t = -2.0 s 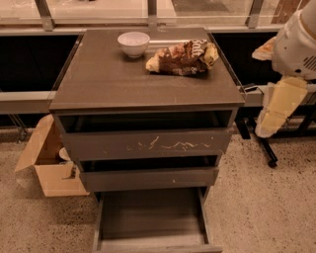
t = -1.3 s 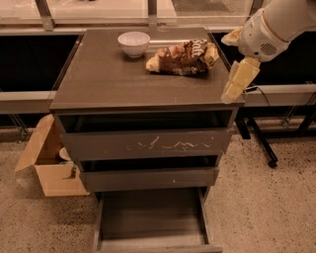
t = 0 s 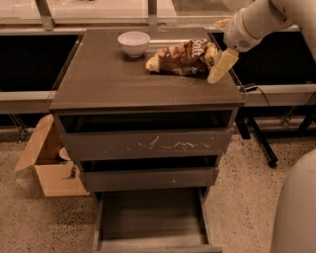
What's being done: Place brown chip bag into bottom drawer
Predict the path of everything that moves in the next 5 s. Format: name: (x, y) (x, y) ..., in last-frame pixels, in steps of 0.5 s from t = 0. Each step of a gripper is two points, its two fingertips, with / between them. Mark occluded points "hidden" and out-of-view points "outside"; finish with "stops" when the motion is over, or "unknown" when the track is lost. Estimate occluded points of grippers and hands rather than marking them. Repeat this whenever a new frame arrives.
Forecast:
brown chip bag: (183, 58) (183, 58) (183, 58) (183, 58) (182, 58) (183, 55) (187, 43) (187, 32) (180, 28) (169, 27) (163, 45)
robot gripper: (211, 81)/(216, 24) (204, 76)/(212, 21) (197, 72)/(208, 19) (188, 74)/(199, 25) (183, 70)/(191, 36) (183, 58)/(188, 41) (187, 40)/(192, 28) (188, 28)/(193, 17) (181, 23)/(187, 12) (172, 21)/(179, 9) (166, 40)/(173, 28)

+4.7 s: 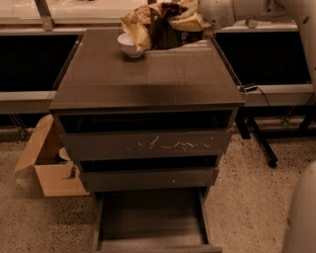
brown chip bag: (165, 26) (162, 55) (159, 65) (154, 77) (142, 97) (134, 137) (131, 151) (137, 176) (142, 200) (141, 209) (141, 218)
robot gripper: (169, 21)/(176, 8) (165, 49)/(172, 38) (162, 59)/(170, 48) (157, 71)/(165, 58) (147, 89)/(154, 76) (139, 128)/(145, 115) (136, 141)/(142, 128) (139, 168)/(145, 156) (144, 194)/(149, 184) (143, 203)/(149, 193) (143, 212)/(149, 203)

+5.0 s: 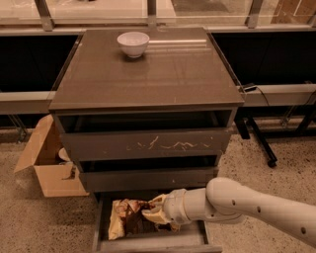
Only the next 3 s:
brown chip bag: (141, 218) (149, 224) (161, 231) (167, 231) (172, 227) (173, 230) (174, 231)
robot gripper: (143, 212)/(149, 203) (152, 220)/(158, 211) (164, 229)/(169, 221) (171, 227)/(176, 220) (173, 223)/(179, 217) (173, 223)/(178, 213) (169, 231)/(187, 203)

